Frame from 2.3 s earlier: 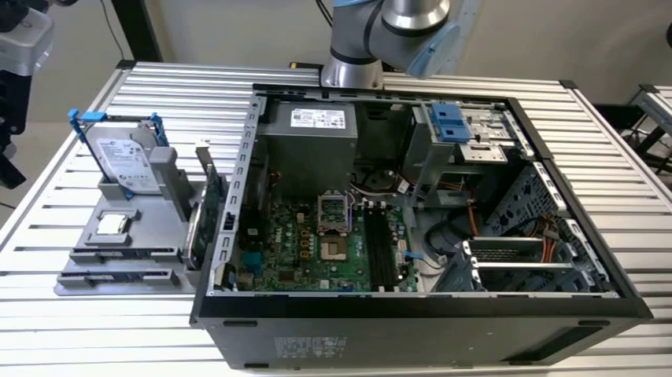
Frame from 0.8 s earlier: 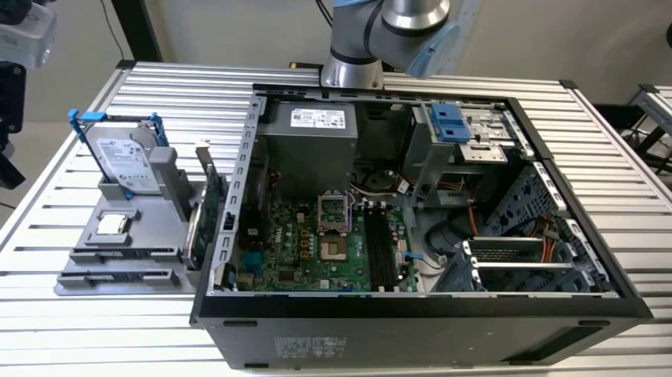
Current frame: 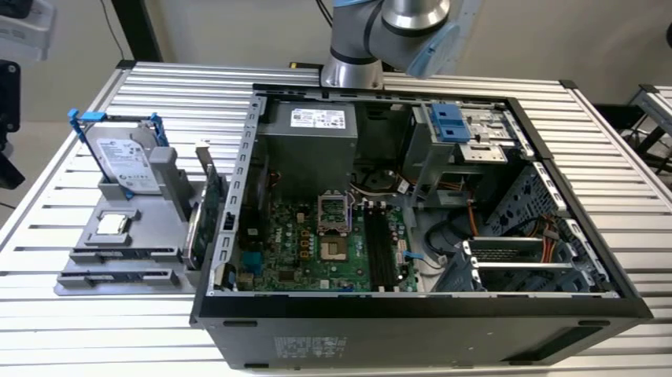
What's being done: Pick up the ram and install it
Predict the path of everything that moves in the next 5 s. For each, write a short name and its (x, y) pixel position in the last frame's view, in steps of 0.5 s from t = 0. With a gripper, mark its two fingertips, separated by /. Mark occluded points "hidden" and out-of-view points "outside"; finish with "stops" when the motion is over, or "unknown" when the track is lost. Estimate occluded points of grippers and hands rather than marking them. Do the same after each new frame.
gripper: (10, 187)/(10, 187) (10, 187)/(10, 187) (10, 188)/(10, 188) (13, 190)/(13, 190) (15, 190)/(15, 190) (22, 189)/(22, 189) (30, 189)/(30, 189) (33, 190)/(33, 190) (33, 190)/(33, 190) (44, 149)/(3, 219) (44, 149)/(3, 219)

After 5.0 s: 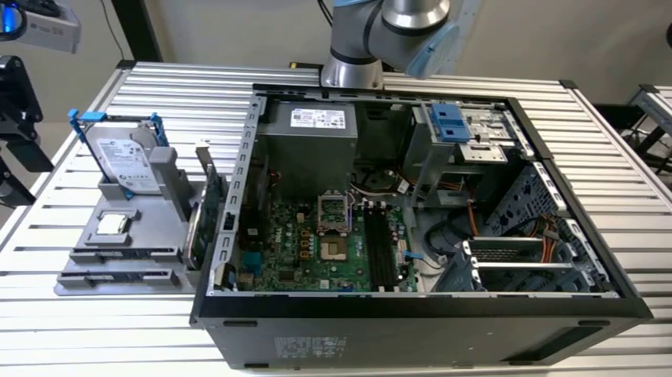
gripper: (44, 149)/(3, 219) (44, 149)/(4, 219) (44, 149)/(4, 219) (45, 149)/(5, 219) (46, 150)/(6, 220) (47, 152)/(7, 221) (48, 154)/(10, 223) (50, 155)/(12, 225) (51, 157)/(14, 226) (53, 159)/(16, 228) (55, 161)/(19, 230)

